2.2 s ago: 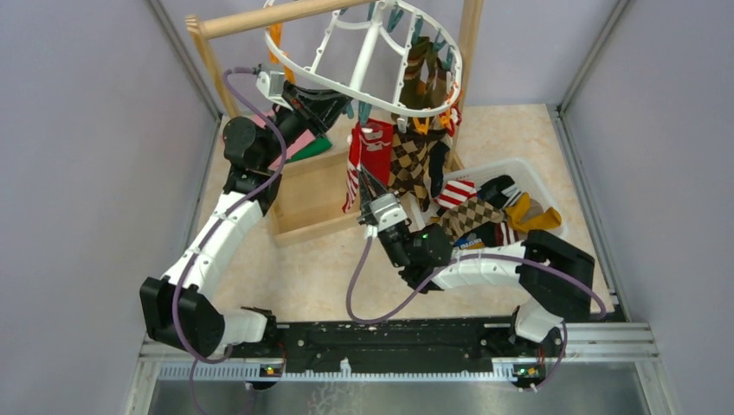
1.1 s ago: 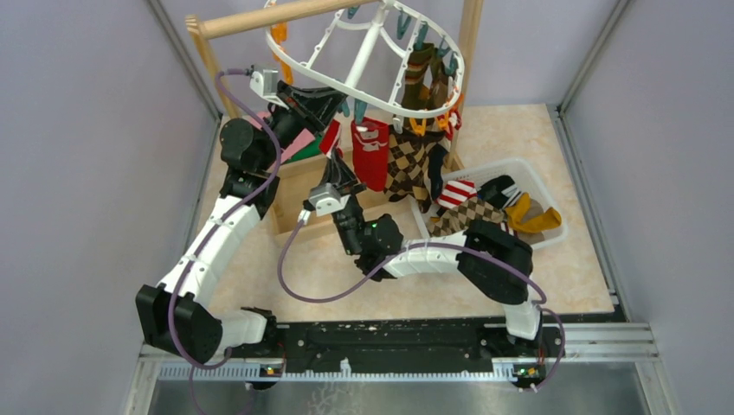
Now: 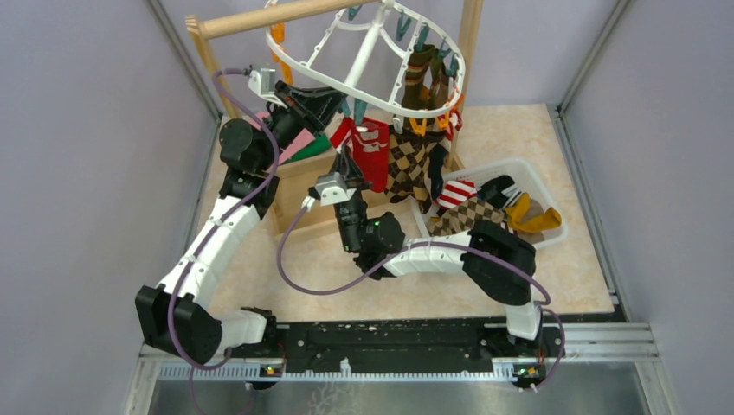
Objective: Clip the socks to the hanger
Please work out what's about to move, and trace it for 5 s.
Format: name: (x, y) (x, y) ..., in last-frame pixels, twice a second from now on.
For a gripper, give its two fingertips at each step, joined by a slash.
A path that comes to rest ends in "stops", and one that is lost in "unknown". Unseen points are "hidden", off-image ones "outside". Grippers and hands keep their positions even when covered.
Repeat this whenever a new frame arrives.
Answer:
red and white striped sock: (342, 149) (340, 150) (340, 151) (341, 150) (342, 148) (343, 147) (344, 147) (345, 147) (349, 163) (347, 179) (338, 173)
robot's left gripper: (342, 88)/(343, 88) (341, 87)/(343, 88) (341, 87)/(342, 88) (340, 87)/(341, 88) (340, 88)/(341, 89) (339, 88)/(340, 89) (335, 90)/(337, 91) (336, 91)/(337, 92) (336, 92)/(337, 93) (331, 96)/(333, 97) (326, 96)/(327, 96)
robot's right gripper: (340, 144)/(342, 144) (339, 145)/(341, 144) (337, 149)/(338, 149) (339, 148)/(340, 148) (342, 139)/(344, 139) (343, 141)/(344, 141) (346, 141)/(347, 141) (345, 132)/(346, 131) (344, 154)/(345, 154) (355, 167)/(356, 167) (342, 162)/(343, 161)

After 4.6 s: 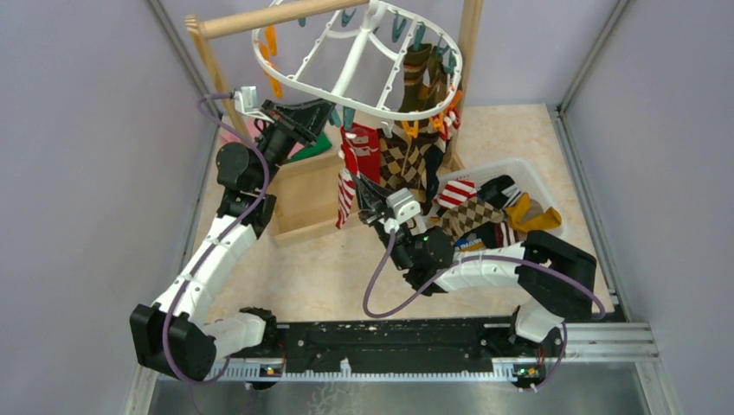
red and white striped sock: (346, 180) (336, 172) (329, 165) (332, 159) (332, 154) (326, 155) (321, 157) (328, 153) (334, 149) (331, 152) (326, 154)
red sock with white motif: (364, 156) (358, 153) (354, 150) (354, 147) (354, 145) (351, 146) (349, 147) (349, 148) (349, 149) (346, 151) (343, 152)
brown argyle sock: (403, 165) (399, 166) (397, 167) (397, 168) (396, 169) (394, 169) (392, 170) (390, 170) (387, 171) stops
navy sock with red and white cuff: (435, 160) (433, 163) (431, 165) (431, 166) (431, 168) (429, 168) (428, 169) (423, 167) stops
brown sock with red and white cuff: (443, 116) (445, 121) (446, 125) (448, 128) (450, 130) (450, 130) (450, 131) (442, 135) stops
robot's left gripper: (329, 98)/(331, 98) (324, 96)/(326, 96) (322, 95)/(323, 95) (320, 94)/(321, 94) (319, 93)/(320, 93) (318, 93)/(319, 92) (316, 92)/(317, 92) (309, 93)/(310, 92) stops
robot's right gripper: (353, 168)/(354, 168) (338, 156)/(339, 156) (336, 146)/(337, 146) (331, 140)/(332, 139) (336, 128)/(337, 128) (332, 128)/(333, 128) (321, 136)/(322, 136) (319, 136)/(320, 136) (332, 133)/(333, 133) (337, 133)/(338, 133) (321, 136)/(323, 136)

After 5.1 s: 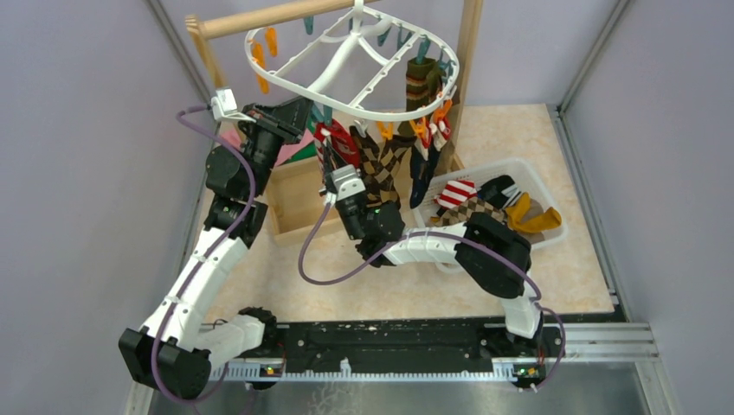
red and white striped sock: (326, 155) (321, 155) (328, 167) (395, 193) (443, 214) (474, 230) (463, 231) (455, 232) (455, 232) (459, 226) (469, 209)
robot's right gripper: (321, 137)/(322, 137) (314, 137)/(315, 137) (324, 149)/(325, 148) (391, 175)/(392, 174) (473, 190)/(474, 190) (475, 200)/(477, 200) (454, 205)/(459, 206) (467, 201)/(491, 205) (461, 191)/(476, 192) (462, 200)/(474, 200) (466, 198)/(466, 198)

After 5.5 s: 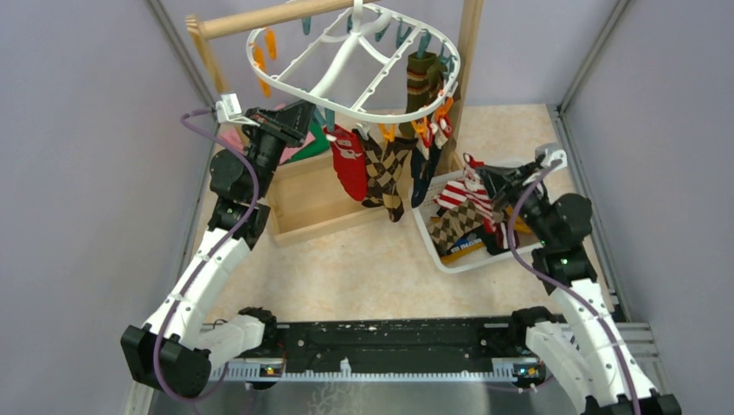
red and white striped sock: (479, 193) (452, 235) (370, 235) (327, 199) (317, 179) (315, 174) (316, 175) (318, 175) (322, 161) (326, 155) (328, 153)
round white clip hanger: (354, 61) (354, 61) (354, 61) (354, 61) (354, 61) (356, 60) (359, 58) (363, 56) (370, 56) stops
olive striped sock: (420, 95) (420, 95) (420, 95) (420, 95) (420, 94) (420, 91) (420, 87) (421, 83) (429, 87) (432, 91) (435, 95)
brown sock with red and white cuff: (442, 136) (442, 136) (442, 136) (442, 136) (442, 136) (443, 134) (445, 130) (448, 126) (454, 125) stops
robot's right gripper: (479, 165)/(479, 165) (463, 193)/(463, 192) (362, 206)/(362, 205) (312, 177)/(313, 176) (319, 153)/(321, 153) (309, 160)/(310, 159) (320, 165)/(321, 165) (315, 161)/(316, 161) (316, 142)/(317, 142) (323, 138)/(324, 138) (326, 131)/(327, 130)

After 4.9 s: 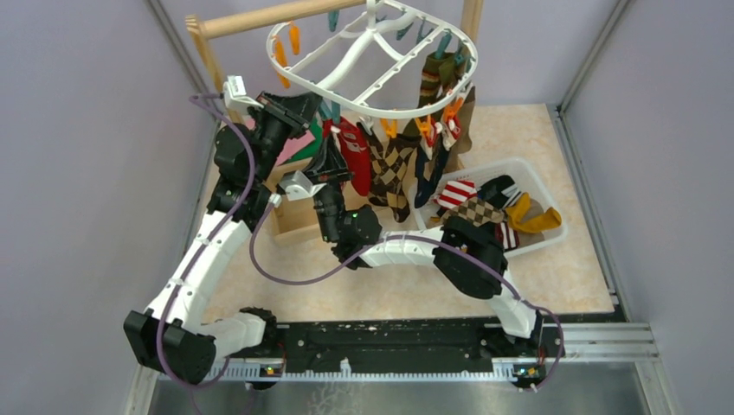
red and white striped sock: (329, 154) (324, 151) (320, 150) (318, 149) (317, 148) (315, 148) (313, 148) (310, 149) stops
round white clip hanger: (372, 57) (367, 59) (364, 60) (361, 60) (358, 61) (355, 62) (350, 62) stops
red sock with white motif: (354, 156) (349, 155) (346, 155) (344, 155) (341, 155) (339, 155) stops
brown argyle sock: (391, 172) (384, 174) (381, 174) (379, 174) (377, 175) stops
olive striped sock: (435, 94) (434, 99) (433, 102) (431, 103) (429, 105) (427, 107) (423, 108) (419, 110) stops
navy sock with red and white cuff: (428, 165) (421, 167) (417, 167) stops
brown sock with red and white cuff: (456, 130) (452, 134) (448, 136) (444, 137) (441, 139) (438, 140) stops
robot's left gripper: (317, 93)/(318, 92) (311, 91)/(312, 90) (307, 92)/(308, 90) (304, 91)/(305, 89) (300, 90)/(302, 89) stops
robot's right gripper: (327, 133)/(328, 133) (323, 126)/(324, 126) (316, 127)/(317, 127) (313, 125)/(314, 125) (312, 125)/(313, 125) (309, 128)/(310, 128) (306, 128)/(307, 128) (305, 127)/(306, 127) (304, 127)/(305, 127) (300, 127)/(302, 127) (297, 125)/(298, 125)

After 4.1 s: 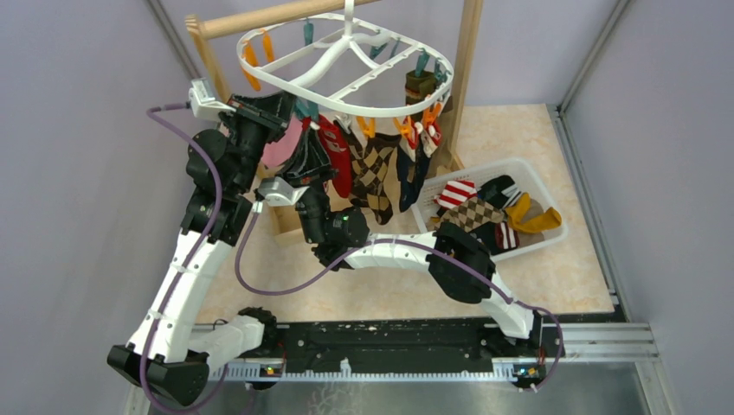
round white clip hanger: (345, 63) (345, 63) (344, 63) (342, 62) (330, 59) stops
olive striped sock: (420, 110) (419, 110) (417, 110) (413, 109) (395, 101) (388, 86) (382, 74) (384, 76) (387, 79) stops
brown sock with red and white cuff: (435, 142) (435, 141) (435, 141) (433, 140) (424, 137) (419, 126) (415, 117) (416, 119) (416, 122) stops
robot's left gripper: (296, 93)/(297, 91) (297, 93)/(299, 92) (298, 94)/(299, 93) (298, 95)/(300, 92) (294, 102)/(305, 90) (286, 112)/(304, 97) (296, 150)/(324, 150) (294, 181)/(325, 189) (299, 201)/(329, 208) (316, 211)/(342, 222) (322, 221)/(345, 232)
robot's right gripper: (304, 127)/(305, 127) (299, 127)/(300, 127) (295, 125)/(297, 125) (295, 125)/(296, 125) (295, 125)/(296, 124) (275, 134)/(301, 128) (294, 184)/(331, 167) (357, 184)/(403, 170) (384, 177)/(426, 163) (393, 177)/(425, 165) (387, 184)/(411, 174)

